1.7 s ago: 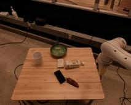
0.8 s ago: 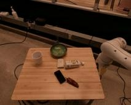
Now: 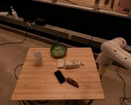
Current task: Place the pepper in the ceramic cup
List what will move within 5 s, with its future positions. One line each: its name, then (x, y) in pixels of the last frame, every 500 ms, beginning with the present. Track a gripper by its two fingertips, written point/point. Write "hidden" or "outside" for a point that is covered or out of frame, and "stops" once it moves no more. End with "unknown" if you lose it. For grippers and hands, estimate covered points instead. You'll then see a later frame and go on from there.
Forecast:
dark red pepper: (72, 83) (72, 83) (72, 83) (72, 83) (72, 83) (72, 83) (72, 83) (72, 83) (72, 82) (72, 79) (73, 74)
robot's right gripper: (101, 75)/(98, 63) (101, 75)/(98, 63) (91, 76)/(90, 64) (77, 77)/(76, 67) (74, 81)/(73, 71) (74, 85)/(74, 74) (73, 90)/(73, 79) (75, 91)/(75, 80) (74, 88)/(75, 81) (73, 88)/(74, 81) (74, 79)/(75, 72)

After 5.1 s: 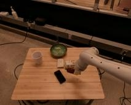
dark red pepper: (73, 71) (69, 58) (59, 56) (51, 55) (50, 52) (49, 49) (43, 49) (37, 48) (36, 48) (36, 48) (36, 51)
robot's right gripper: (75, 76)/(75, 69) (71, 62)/(71, 55) (58, 57)/(57, 50) (54, 58)/(53, 53) (54, 56)/(54, 54) (52, 50)/(51, 49) (43, 48)/(43, 46) (39, 49)/(38, 48) (39, 49)/(38, 48) (41, 51)/(38, 45) (42, 53)/(36, 43)

